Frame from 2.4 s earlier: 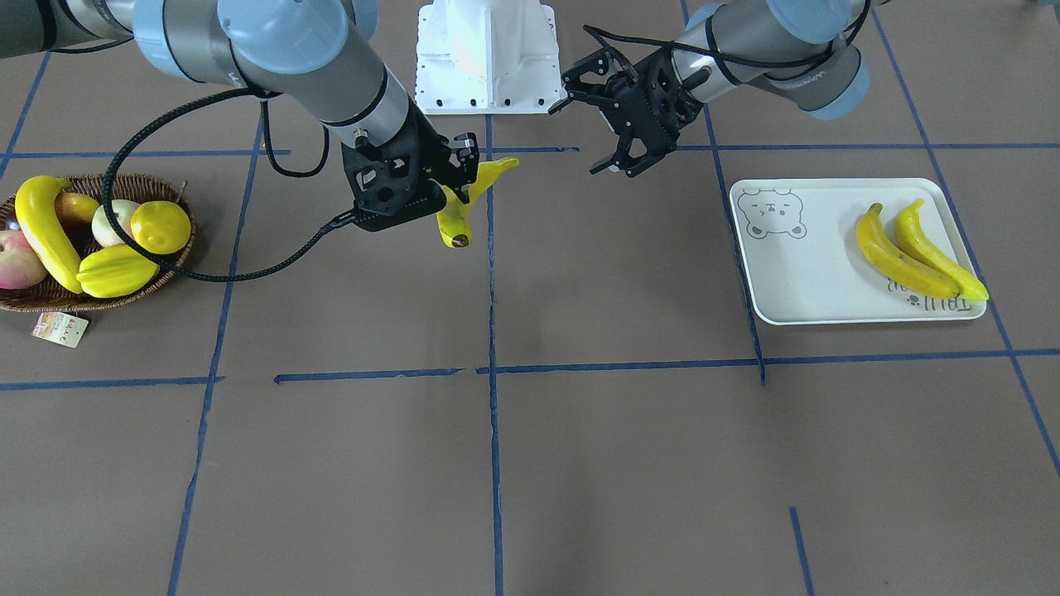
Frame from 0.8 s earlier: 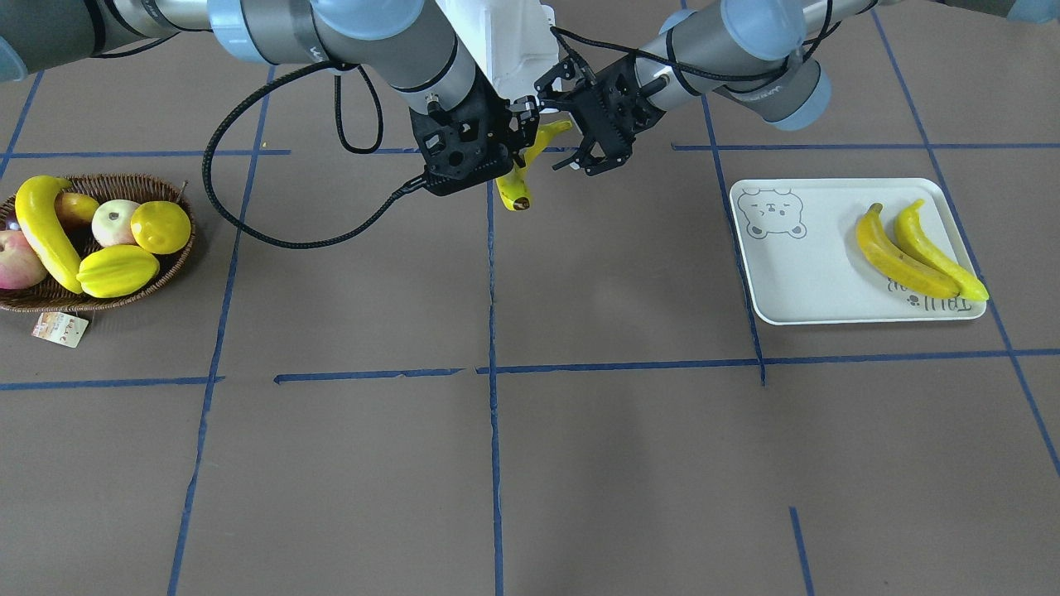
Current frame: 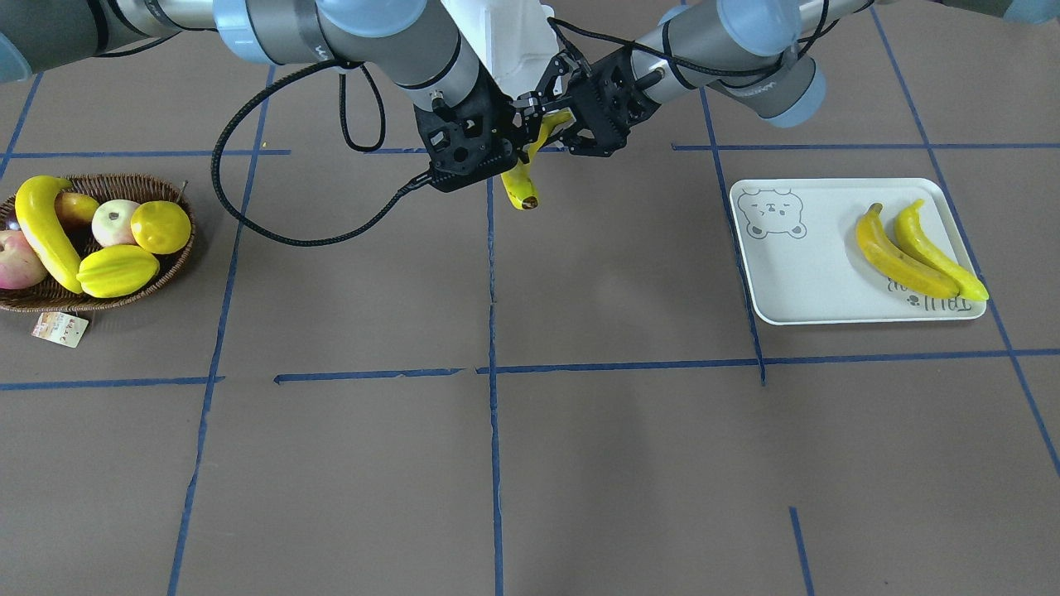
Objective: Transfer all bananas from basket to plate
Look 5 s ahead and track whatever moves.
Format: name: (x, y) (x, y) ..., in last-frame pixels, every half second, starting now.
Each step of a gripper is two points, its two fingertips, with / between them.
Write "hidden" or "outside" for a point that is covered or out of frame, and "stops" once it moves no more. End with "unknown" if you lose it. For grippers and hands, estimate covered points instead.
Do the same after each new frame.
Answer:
slender yellow banana: (527, 157) (529, 161) (573, 178) (645, 203) (747, 223) (823, 235) (863, 245) (868, 253) (848, 261) (830, 268) (830, 268)
robot's left gripper: (540, 141)/(528, 122) (542, 141)/(530, 122) (551, 148)/(538, 130) (620, 166)/(605, 152) (754, 182)/(740, 180) (811, 195)/(800, 196) (834, 207)/(825, 207) (841, 209)/(828, 209) (856, 195)/(835, 191) (819, 191)/(798, 181) (786, 202)/(759, 190)
robot's right gripper: (525, 156)/(504, 165) (545, 142)/(488, 167) (539, 134)/(477, 163) (479, 147)/(418, 173) (421, 180)/(359, 199) (372, 200)/(309, 215) (360, 203)/(297, 217) (360, 202)/(298, 216) (328, 200)/(266, 216) (203, 179)/(139, 203) (116, 164)/(48, 191)

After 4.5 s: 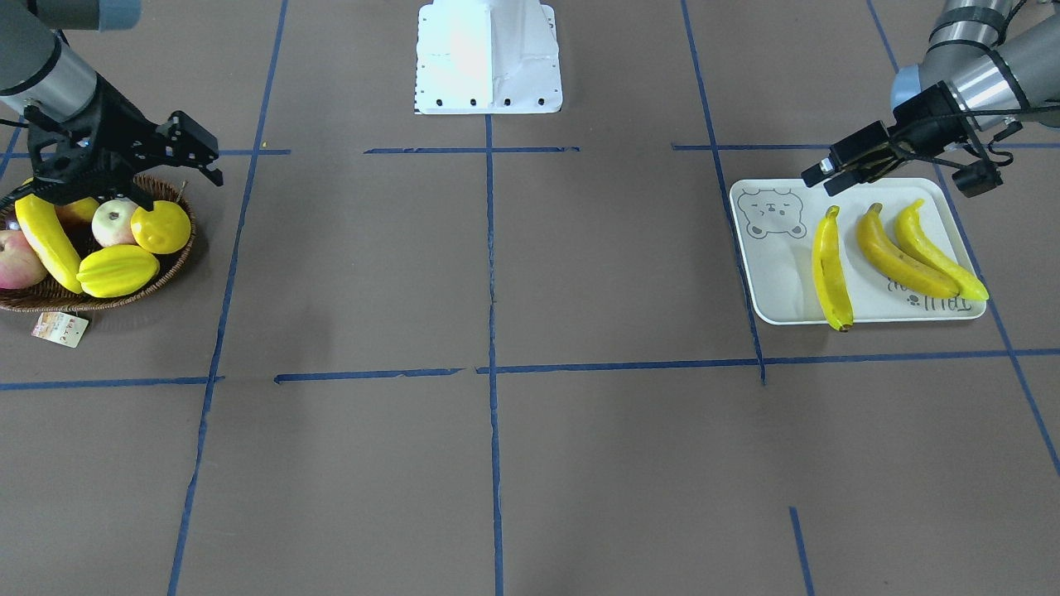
thick curved yellow banana: (45, 230) (45, 230) (45, 230) (45, 230) (45, 230) (45, 230) (47, 231) (48, 233) (55, 235) (79, 243) (103, 252)
robot's left gripper: (823, 191)/(802, 182) (787, 199)/(760, 187) (817, 241)/(777, 224) (859, 228)/(801, 212) (837, 194)/(772, 184) (800, 184)/(737, 178) (797, 184)/(734, 177) (796, 185)/(733, 179) (793, 183)/(730, 178) (789, 181)/(727, 176) (778, 180)/(716, 174)
robot's right gripper: (213, 181)/(150, 205) (119, 164)/(51, 191) (106, 163)/(37, 190) (103, 164)/(34, 190) (80, 164)/(11, 187) (63, 191)/outside (81, 191)/(22, 212) (84, 196)/(41, 212) (63, 203)/(37, 212) (44, 203)/(17, 212) (94, 214)/(70, 226)

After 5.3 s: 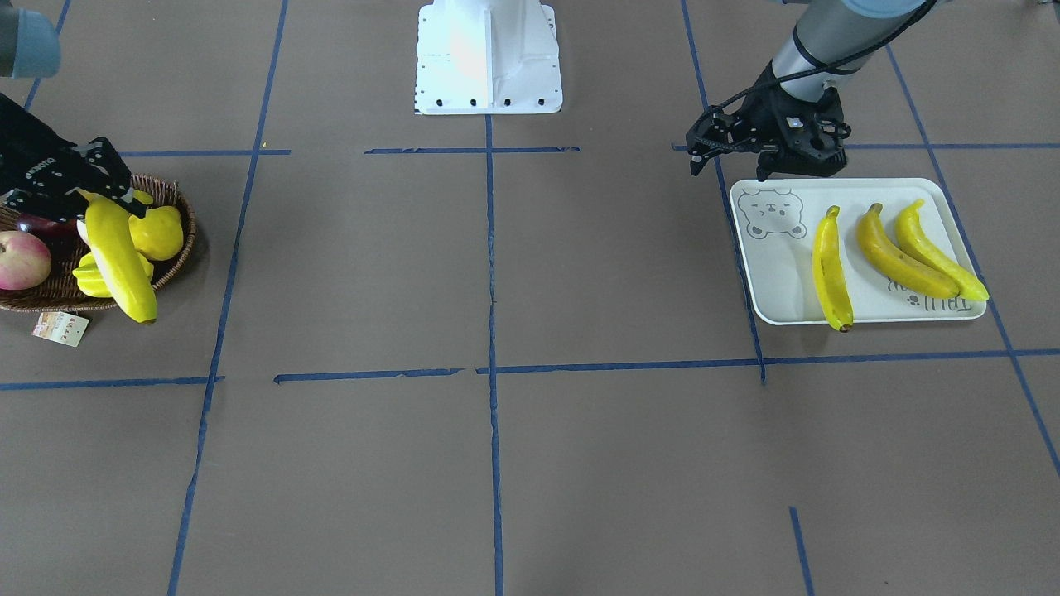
thick curved yellow banana: (118, 257) (221, 244) (325, 232) (389, 230) (420, 230) (467, 216) (514, 202) (533, 193) (538, 187) stops
robot's left gripper: (756, 176)/(696, 170) (737, 168)/(678, 162) (719, 163)/(661, 158) (691, 156)/(638, 149) (655, 167)/(603, 161) (624, 191)/(572, 190) (601, 195)/(548, 196) (576, 189)/(523, 192) (562, 192)/(513, 196) (553, 198)/(519, 201) (543, 200)/(522, 202)
robot's right gripper: (151, 215)/(128, 227) (280, 203)/(260, 216) (375, 188)/(355, 202) (411, 185)/(393, 200) (458, 198)/(442, 213) (498, 188)/(481, 201) (536, 162)/(519, 178) (555, 149)/(538, 166) (558, 146)/(541, 162) (559, 140)/(542, 157) (561, 135)/(537, 159)

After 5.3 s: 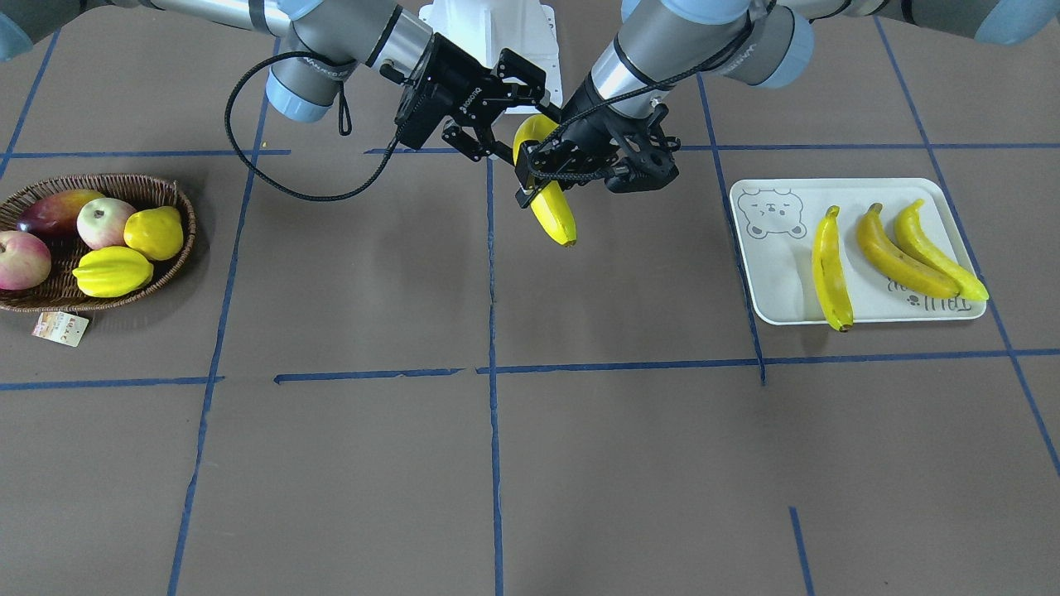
thick curved yellow banana: (542, 179) (562, 190) (600, 203) (674, 220) (747, 237) (803, 250) (810, 251) (816, 253) (817, 254) (811, 256) (805, 257)
robot's left gripper: (544, 200)/(523, 202) (553, 206)/(533, 208) (597, 222)/(578, 229) (673, 239)/(651, 245) (768, 248)/(745, 251) (813, 258)/(789, 261) (828, 273)/(805, 277) (863, 282)/(811, 282) (943, 277)/(878, 266) (1058, 237)/(996, 225) outside/(1054, 191)
robot's right gripper: (561, 120)/(522, 159) (520, 110)/(475, 149) (417, 145)/(371, 176) (303, 187)/(255, 212) (198, 199)/(145, 225) (134, 199)/(74, 225) (113, 193)/(48, 218) (109, 192)/(44, 218) (84, 190)/(17, 215) (5, 183)/outside outside

